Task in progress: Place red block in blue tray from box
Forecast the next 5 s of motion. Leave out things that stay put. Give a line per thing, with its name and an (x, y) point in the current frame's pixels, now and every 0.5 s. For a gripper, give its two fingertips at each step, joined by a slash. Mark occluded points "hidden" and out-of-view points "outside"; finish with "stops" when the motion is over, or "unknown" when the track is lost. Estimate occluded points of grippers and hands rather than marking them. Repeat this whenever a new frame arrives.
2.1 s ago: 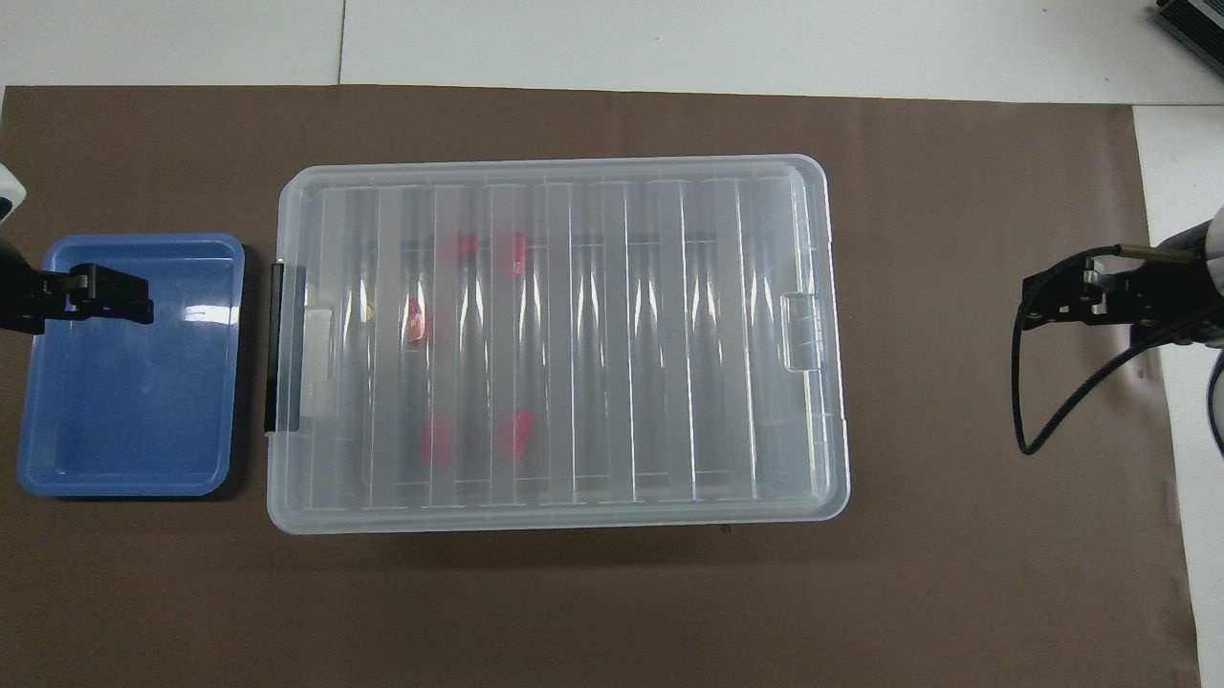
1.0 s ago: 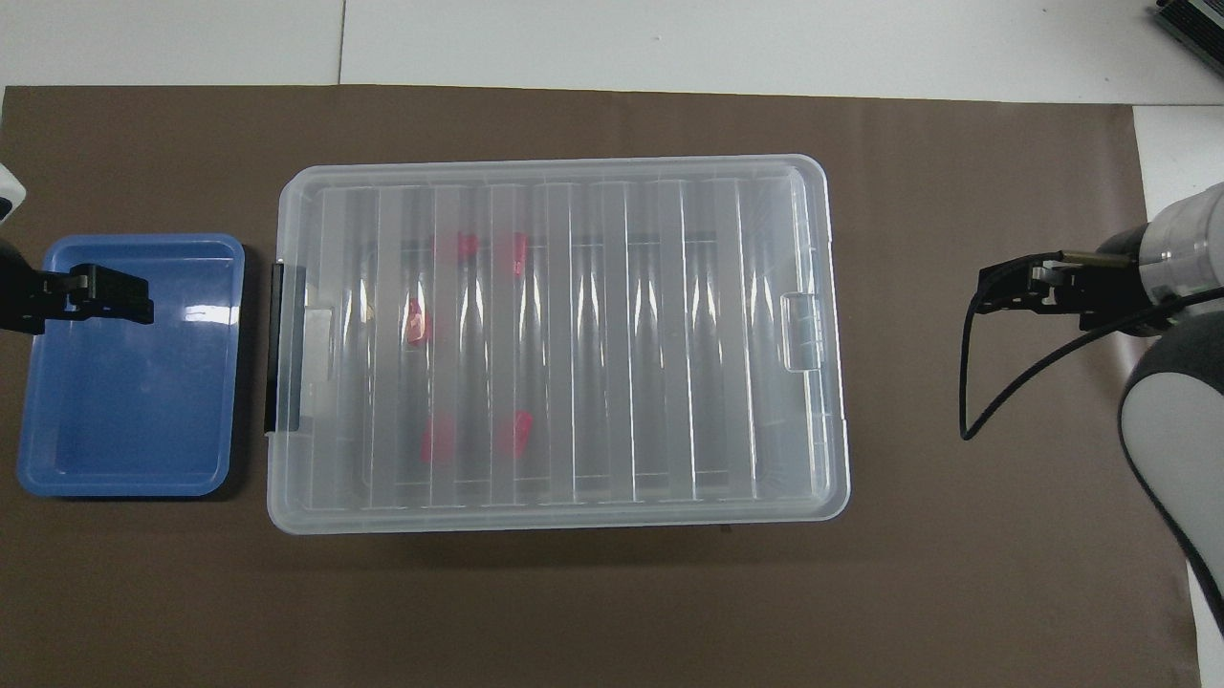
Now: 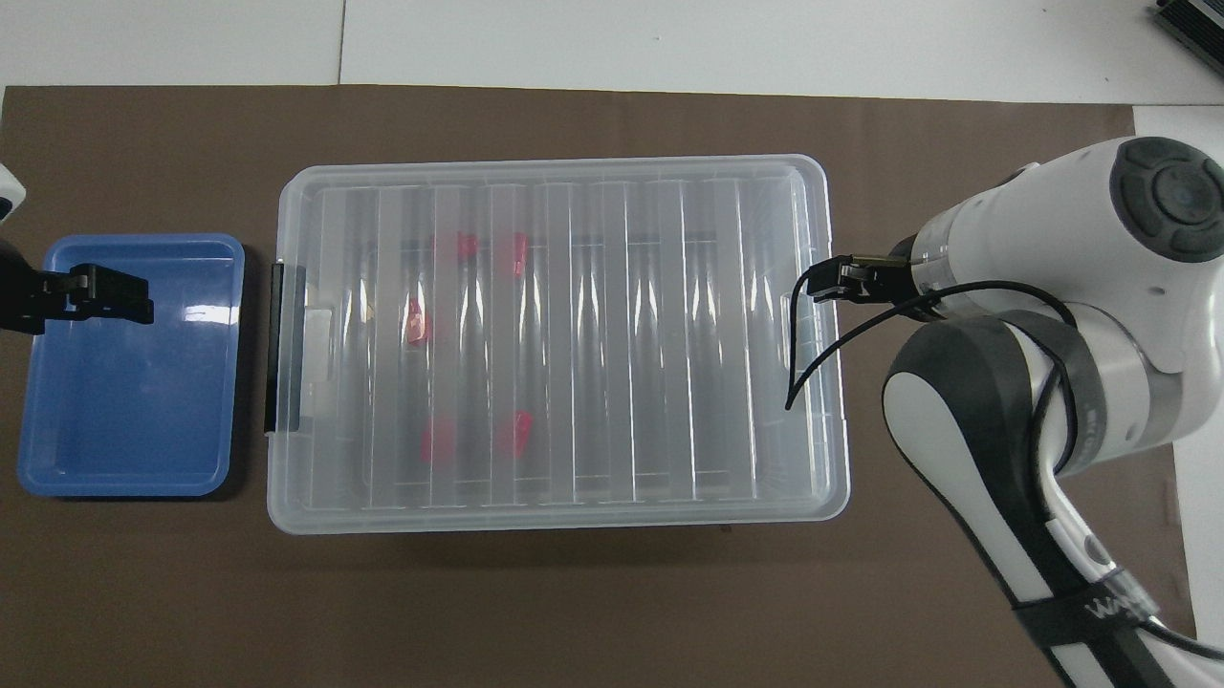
clear plastic box lid: (558, 344) (558, 344) (566, 344) (594, 343) (641, 342) (701, 341) (739, 340) (763, 340) (773, 340) stops
robot's left gripper: (140, 309)/(37, 320) (140, 309)/(37, 320) (140, 309)/(37, 320) (140, 309)/(37, 320) (140, 309)/(37, 320) (140, 309)/(37, 320) (176, 306)/(73, 311) (241, 290)/(140, 302) (379, 309)/(291, 322) (433, 306)/(357, 319) (443, 302)/(374, 315)
robot's right gripper: (907, 303)/(831, 291) (875, 316)/(802, 308) (887, 324)/(816, 316) (927, 331)/(857, 325) (983, 336)/(911, 333) (1042, 338)/(969, 336) (1073, 340)/(1000, 339) (1108, 344)/(1034, 342) (1116, 345)/(1041, 343) (1157, 314)/(1072, 315) (1121, 327)/(1022, 325)

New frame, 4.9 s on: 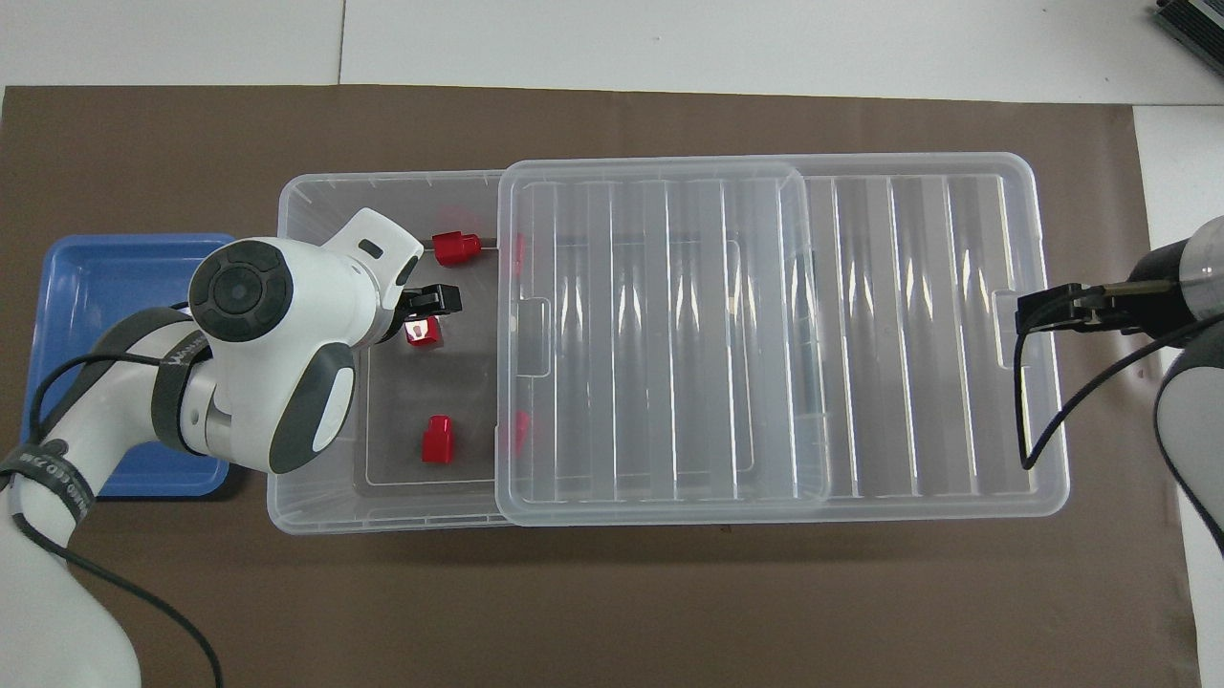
red block: (421, 323) (421, 323) (421, 323) (420, 322) (419, 321) (403, 321) (370, 336) (279, 326) (114, 318) (72, 314) (116, 330)
robot's left gripper: (441, 301)/(372, 315) (443, 304)/(376, 316) (448, 310)/(384, 322) (443, 313)/(395, 322) (431, 315)/(408, 320) (415, 310)/(390, 315) (383, 327)/(354, 332) (303, 317)/(270, 322) (138, 310)/(103, 308) (88, 313)/(56, 308) (134, 328)/(105, 324)
robot's right gripper: (1124, 323)/(1027, 322) (1133, 327)/(1025, 324) (1133, 337)/(1024, 332) (1136, 337)/(1028, 331) (1133, 338)/(1026, 332) (1132, 341)/(1026, 334) (1159, 334)/(1057, 322) (1130, 317)/(1108, 313) (1127, 311)/(1126, 311) (1081, 320)/(1080, 320) (1058, 330)/(1057, 330)

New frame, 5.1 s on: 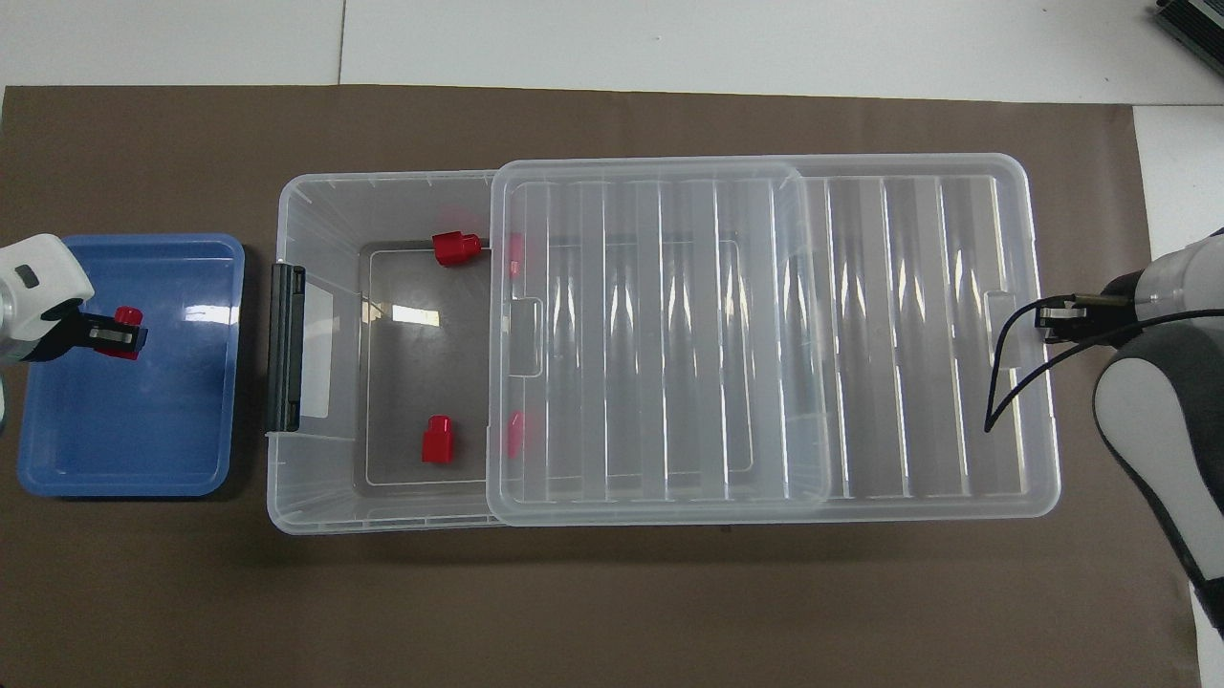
clear plastic box lid: (769, 340) (721, 340) (668, 342) (632, 342) (603, 343) (576, 344) (562, 344) stops
red block: (122, 333) (146, 335) (165, 342) stops
robot's left gripper: (134, 332)/(106, 328) (157, 335)/(131, 330) (176, 341)/(151, 337) (178, 340)/(154, 337) (180, 339)/(155, 336) (180, 338)/(155, 336) (196, 341)/(154, 336) (212, 344)/(145, 335) (194, 328)/(124, 318) (163, 309)/(82, 293) (130, 323)/(30, 312)
robot's right gripper: (1054, 332)/(1054, 332) (1008, 338)/(1008, 338) (957, 340)/(956, 340) (921, 344)/(921, 344) (892, 349)/(891, 349) (866, 354)/(865, 354) (857, 357)/(856, 357) (862, 355)/(861, 355) (940, 345)/(932, 345) (1065, 332)/(985, 329) (1124, 309)/(1021, 302)

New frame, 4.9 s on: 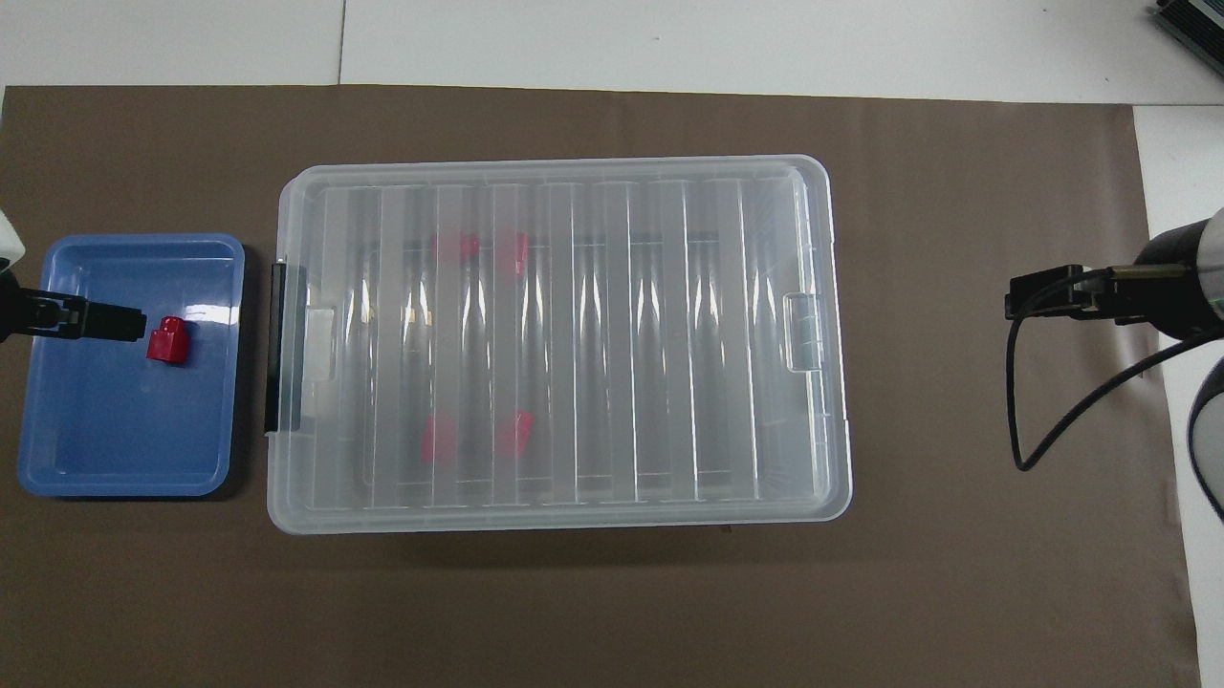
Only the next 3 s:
robot's left gripper: (132, 322)/(32, 311) (164, 329)/(67, 322) (204, 338)/(108, 339) (167, 328)/(64, 330) (156, 342)/(52, 345) stops
robot's right gripper: (1118, 312)/(1016, 306) (1137, 314)/(1032, 304) (1147, 326)/(1041, 312) (1151, 325)/(1045, 311) (1155, 322)/(1048, 308) (1172, 331)/(1064, 315) (1180, 337)/(1072, 320)

